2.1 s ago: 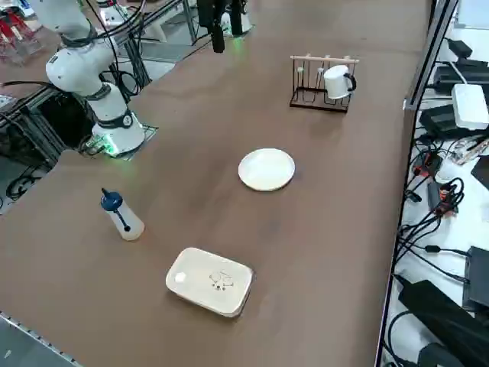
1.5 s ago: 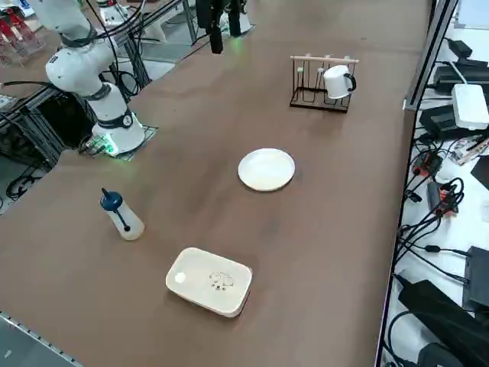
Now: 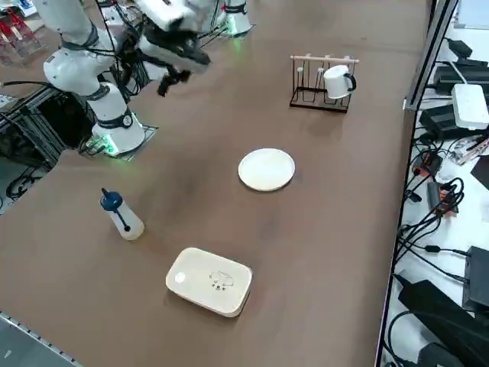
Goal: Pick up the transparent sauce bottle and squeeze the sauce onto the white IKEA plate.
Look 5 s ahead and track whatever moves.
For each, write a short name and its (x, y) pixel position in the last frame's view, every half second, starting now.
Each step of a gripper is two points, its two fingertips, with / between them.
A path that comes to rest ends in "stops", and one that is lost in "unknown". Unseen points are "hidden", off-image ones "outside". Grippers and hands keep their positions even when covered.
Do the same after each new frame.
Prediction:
gripper: (121, 80)/(160, 92) (144, 114)/(171, 136) (140, 147)/(156, 173) (137, 168)/(146, 193) (127, 177)/(132, 201) (124, 186)/(129, 210) (121, 193)/(125, 216) (117, 197)/(122, 220) (110, 202)/(115, 225) (105, 206)/(109, 224) (104, 210)/(107, 222)

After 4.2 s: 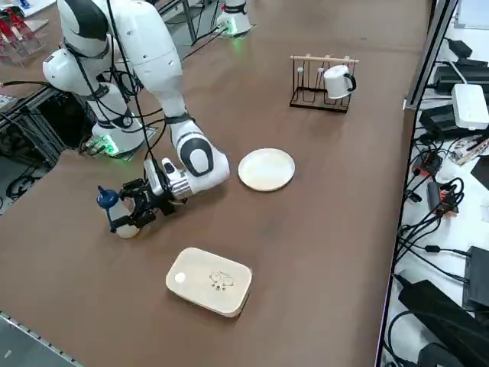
transparent sauce bottle with blue cap: (119, 215) (119, 214) (120, 213) (140, 202) (180, 182) (221, 161) (253, 139) (274, 122) (271, 120) (266, 121) (262, 121)
gripper: (107, 203)/(112, 226) (105, 209)/(108, 223) (105, 210)/(107, 222) (117, 202)/(121, 212) (156, 188)/(164, 198) (208, 165)/(219, 174) (249, 141)/(261, 147) (270, 128)/(282, 132) (265, 128)/(276, 131) (258, 130)/(268, 133) (255, 127)/(266, 129)

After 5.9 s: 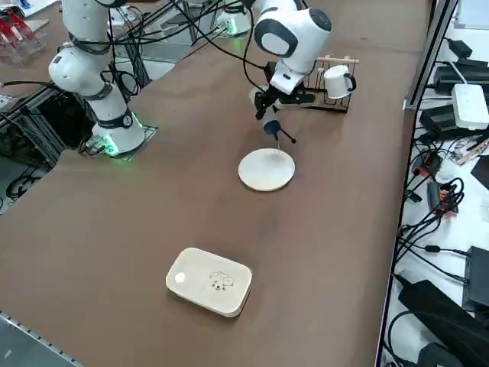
transparent sauce bottle with blue cap: (265, 112) (265, 116) (263, 121) (259, 127) (254, 132) (247, 135) (245, 130) (244, 125) (245, 121) (254, 119) (264, 117)
gripper: (259, 118)/(268, 117) (258, 121)/(267, 120) (258, 127)/(267, 125) (254, 134)/(263, 132) (248, 138)/(258, 135) (242, 141)/(251, 137) (233, 140)/(243, 136) (232, 134)/(241, 131) (240, 124)/(249, 121) (252, 121)/(261, 117) (258, 124)/(267, 120)

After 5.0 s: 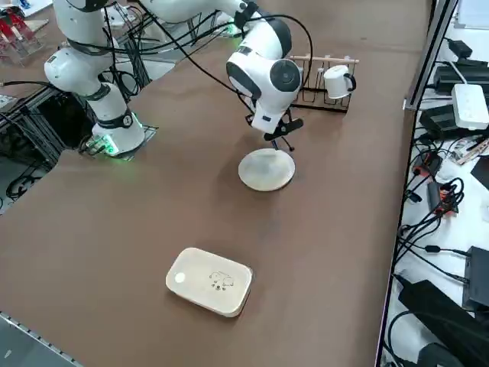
transparent sauce bottle with blue cap: (264, 117) (261, 125) (259, 133) (258, 138) (262, 132) (265, 128) (264, 130) (266, 129) (269, 126) (265, 129) (241, 146)
gripper: (258, 124)/(267, 120) (263, 130)/(273, 126) (258, 140)/(268, 136) (253, 140)/(263, 137) (255, 134)/(265, 130) (260, 130)/(269, 127) (256, 133)/(266, 132) (256, 136)/(266, 136) (261, 131)/(270, 133) (263, 135)/(273, 137) (257, 128)/(268, 133)

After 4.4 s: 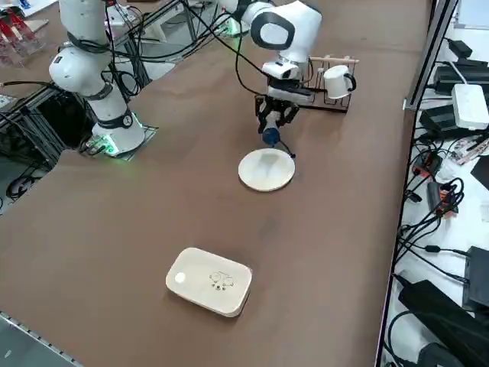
transparent sauce bottle with blue cap: (271, 125) (247, 142) (222, 159) (196, 175) (164, 192) (132, 209) (126, 215) (128, 217) (131, 217) (134, 216) (136, 215)
gripper: (262, 134)/(272, 136) (260, 129)/(270, 133) (234, 144)/(245, 151) (181, 180)/(188, 190) (132, 203)/(138, 214) (110, 210)/(114, 220) (114, 214)/(119, 224) (117, 217)/(122, 226) (119, 210)/(130, 229) (127, 207)/(140, 227) (126, 204)/(139, 224)

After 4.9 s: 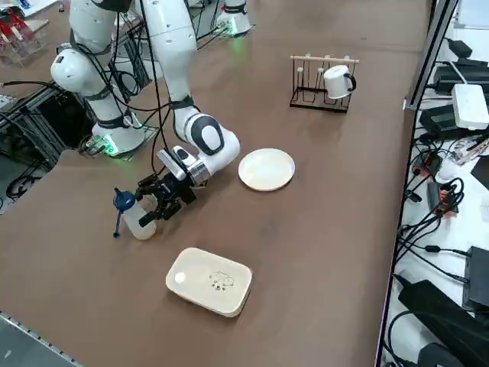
gripper: (127, 205)/(140, 225) (125, 204)/(138, 224) (128, 203)/(141, 222) (134, 198)/(146, 217) (159, 186)/(173, 203) (199, 159)/(215, 176) (220, 147)/(242, 166) (228, 140)/(254, 156) (232, 113)/(260, 122) (226, 89)/(257, 84) (223, 64)/(246, 46)

